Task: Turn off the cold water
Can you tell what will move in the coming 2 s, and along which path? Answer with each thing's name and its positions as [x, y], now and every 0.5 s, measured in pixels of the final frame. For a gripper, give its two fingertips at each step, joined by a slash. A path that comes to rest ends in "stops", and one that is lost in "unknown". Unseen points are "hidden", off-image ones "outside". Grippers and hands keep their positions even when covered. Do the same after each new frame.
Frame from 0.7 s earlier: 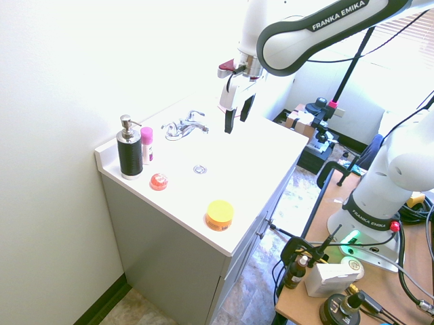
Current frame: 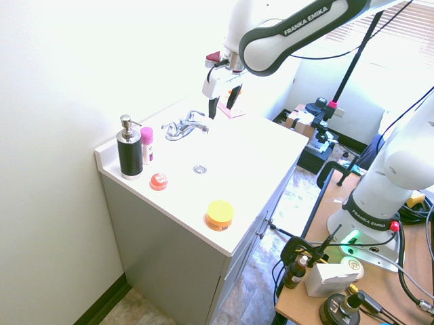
robot gripper: [212, 118]/[229, 109] [202, 115]/[219, 106] [203, 116]/[220, 107] [206, 113]/[223, 104] [202, 106]/[219, 98]

